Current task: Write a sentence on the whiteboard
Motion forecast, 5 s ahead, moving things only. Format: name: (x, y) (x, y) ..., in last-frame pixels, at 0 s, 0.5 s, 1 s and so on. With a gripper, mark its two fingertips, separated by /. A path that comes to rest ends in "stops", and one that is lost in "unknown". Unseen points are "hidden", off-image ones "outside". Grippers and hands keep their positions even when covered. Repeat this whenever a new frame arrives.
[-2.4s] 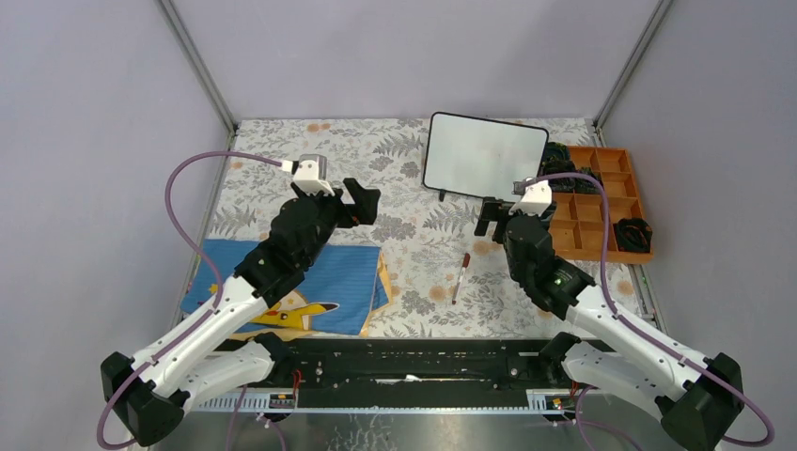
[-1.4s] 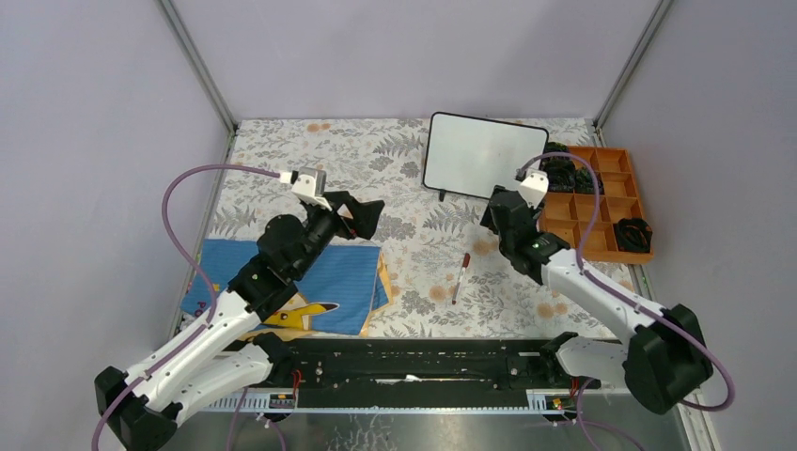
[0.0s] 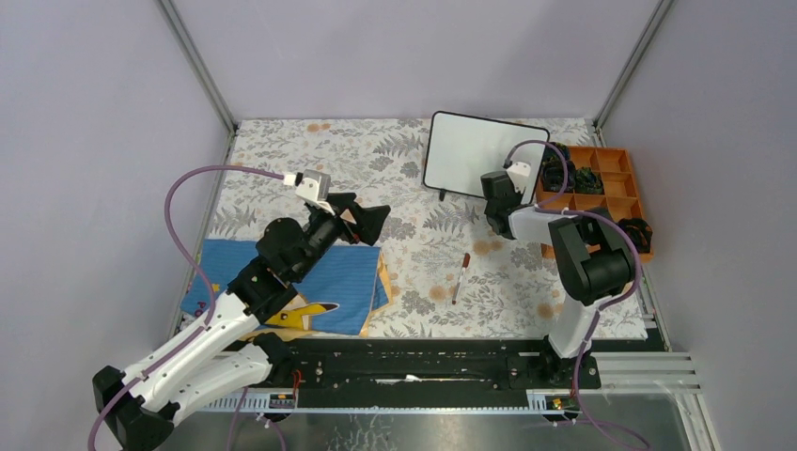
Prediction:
small whiteboard: (486, 157) (487, 156) (487, 156) (474, 168) (451, 183) (441, 188) stops
robot's left gripper: (359, 196)/(391, 207) (360, 196)/(392, 208) (361, 197)/(392, 208) (362, 197)/(393, 209) (364, 198)/(394, 211) (366, 200)/(396, 213) (366, 200)/(397, 213) (358, 197)/(391, 205) (381, 206)/(412, 207) (391, 227)/(409, 226) (394, 233)/(406, 232)
robot's right gripper: (499, 205)/(508, 208) (499, 203)/(504, 205) (499, 204)/(503, 205) (488, 216)/(491, 216) (468, 231)/(471, 230) (466, 231)/(470, 231) (463, 231)/(474, 229) (465, 217)/(489, 216) (498, 194)/(521, 205) (509, 185)/(528, 205) (513, 177)/(527, 199)

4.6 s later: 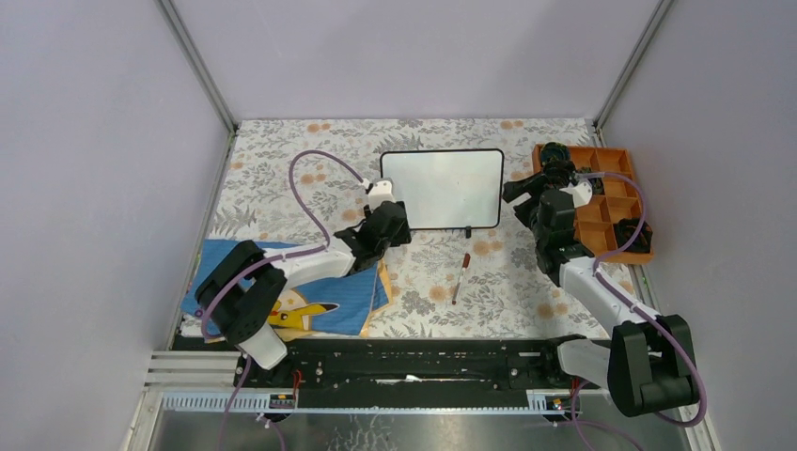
robot's left gripper: (392, 228)/(407, 227) (395, 232)/(407, 231) (402, 232)/(410, 231) (404, 231)/(410, 231) (405, 231)/(410, 231) (406, 232)/(410, 231) (405, 232)/(410, 232) (393, 227)/(412, 225) (359, 195)/(389, 197) (348, 203)/(379, 207) (347, 203)/(378, 206)
robot's right gripper: (508, 183)/(526, 204) (516, 178)/(529, 199) (517, 178)/(526, 201) (509, 174)/(516, 195) (501, 177)/(506, 197) (496, 177)/(501, 196) (496, 176)/(502, 198) (514, 177)/(526, 200) (465, 229)/(490, 237) (455, 265)/(477, 268) (455, 275)/(468, 277)

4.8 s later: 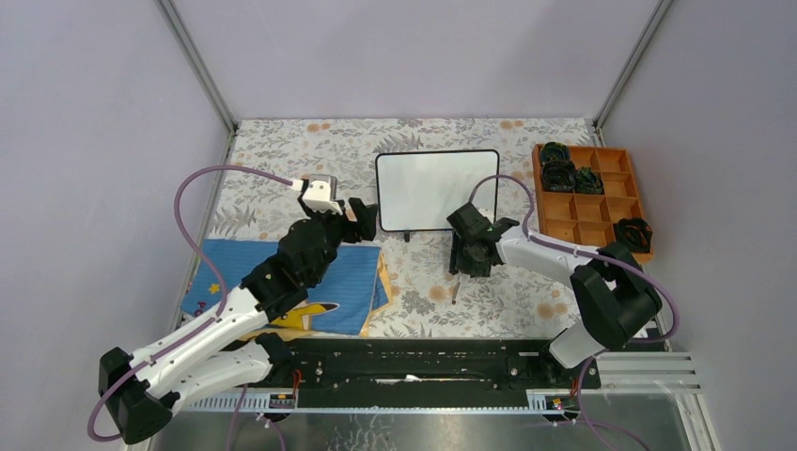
white marker pen: (460, 279) (460, 279) (460, 284) (462, 287) (463, 287) (464, 287) (457, 272) (447, 258) (439, 256) stops
robot's left gripper: (347, 203)/(378, 206) (347, 203)/(378, 206) (347, 205)/(378, 208) (347, 205)/(378, 208) (348, 205)/(379, 209) (348, 205)/(379, 209) (351, 205)/(383, 212) (413, 214)/(431, 235) (432, 224)/(444, 243) (439, 233)/(445, 241) (442, 235)/(444, 238)
robot's right gripper: (454, 272)/(471, 275) (457, 277)/(466, 278) (459, 285)/(466, 284) (459, 290)/(473, 288) (463, 291)/(471, 290) (467, 290)/(467, 290) (457, 270)/(457, 270) (446, 263)/(446, 263) (438, 262)/(438, 262) stops

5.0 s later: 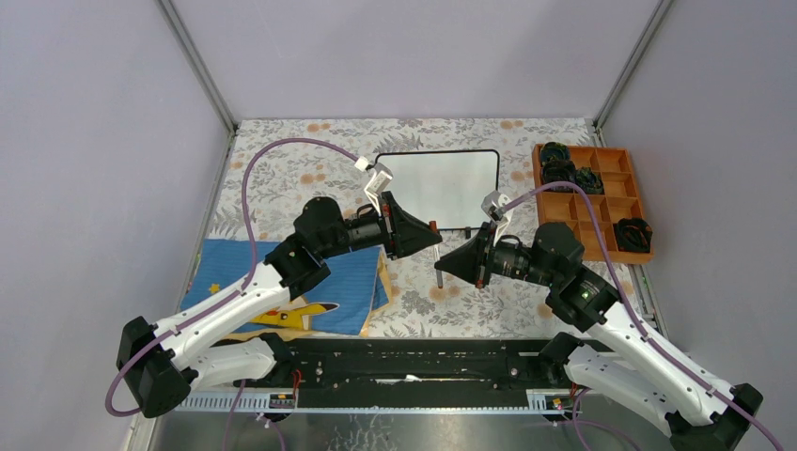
white marker pen: (437, 257) (436, 258) (434, 263) (432, 264) (431, 265) (432, 268) (438, 273) (451, 274) (506, 251) (516, 253) (517, 254)
red marker cap: (433, 229) (432, 232) (430, 236) (427, 238) hidden hidden (425, 219) (421, 207) hidden hidden hidden
robot's left gripper: (442, 235)/(444, 238) (443, 233)/(446, 237) (444, 234)/(445, 236) (436, 237)/(437, 239) (435, 236)/(436, 238) (434, 232)/(434, 234) (437, 231)/(438, 233) (425, 198)/(427, 199) (439, 263)/(442, 265) (448, 279)/(451, 280) (450, 279)/(454, 280)
robot's right gripper: (436, 262)/(436, 262) (435, 264)/(435, 264) (434, 267)/(436, 263) (422, 261)/(429, 244) (420, 264)/(423, 250) (423, 263)/(423, 263) (430, 265)/(430, 265) (443, 269)/(443, 269) (508, 241)/(508, 241) (513, 249)/(513, 249) (513, 249)/(513, 249)

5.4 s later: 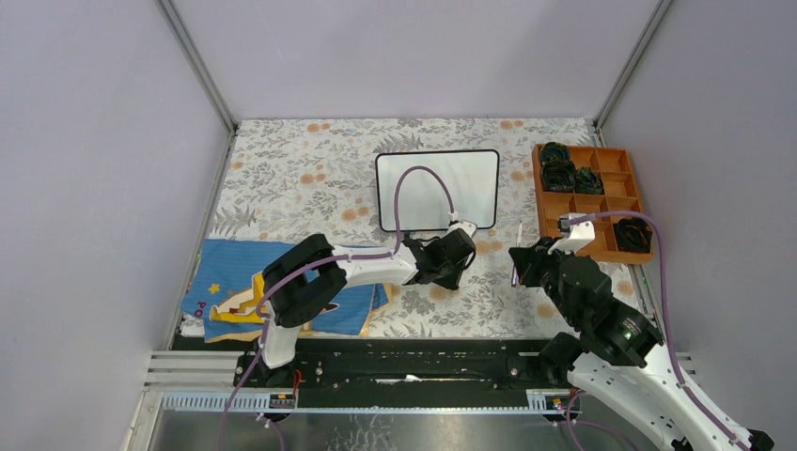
white marker pen: (517, 254) (518, 255) (504, 254) (459, 261) (438, 268) (440, 274) (440, 274) (439, 273) (423, 237) (409, 215) (407, 204)
robot's left gripper: (449, 279)/(456, 281) (445, 275)/(460, 281) (438, 234)/(461, 240) (408, 233)/(425, 261) (420, 245)/(428, 274) (432, 246)/(433, 265) (433, 256)/(434, 264) (432, 254)/(432, 254) (405, 222)/(405, 222) (388, 200)/(388, 200) (387, 194)/(387, 194)
robot's right gripper: (514, 249)/(514, 249) (514, 250)/(514, 250) (506, 250)/(506, 250) (444, 256)/(444, 256) (430, 269)/(430, 269) (431, 275)/(431, 275) (431, 274)/(431, 274) (431, 275)/(431, 273) (429, 254)/(430, 228) (417, 219)/(416, 204) (414, 208)/(413, 199)

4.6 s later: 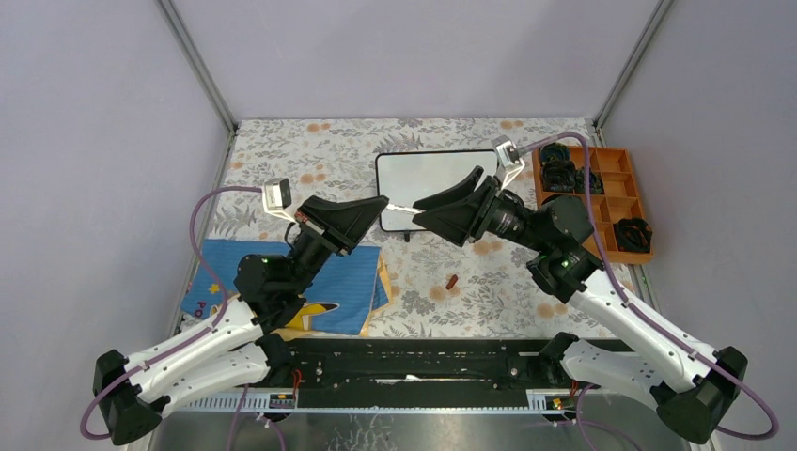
white marker pen: (406, 209) (407, 202) (406, 199) (406, 199) (406, 199) (406, 199) (417, 198) (462, 210) (482, 221) (481, 223) (468, 225)
robot's left gripper: (387, 199)/(387, 199) (387, 193)/(387, 193) (386, 191)/(386, 191) (386, 192)/(386, 192) (385, 192)/(385, 192) (385, 192)/(385, 192) (388, 198)/(391, 198) (345, 182)/(378, 190) (351, 178)/(375, 177) (352, 187)/(371, 184) (369, 188)/(383, 190)
robot's right gripper: (414, 216)/(414, 204) (412, 205)/(412, 198) (410, 199)/(410, 196) (410, 197)/(410, 195) (410, 196)/(410, 195) (410, 196)/(410, 194) (414, 197)/(415, 196) (477, 202)/(479, 201) (473, 218)/(475, 217) (472, 218)/(474, 218) (457, 220)/(459, 220)

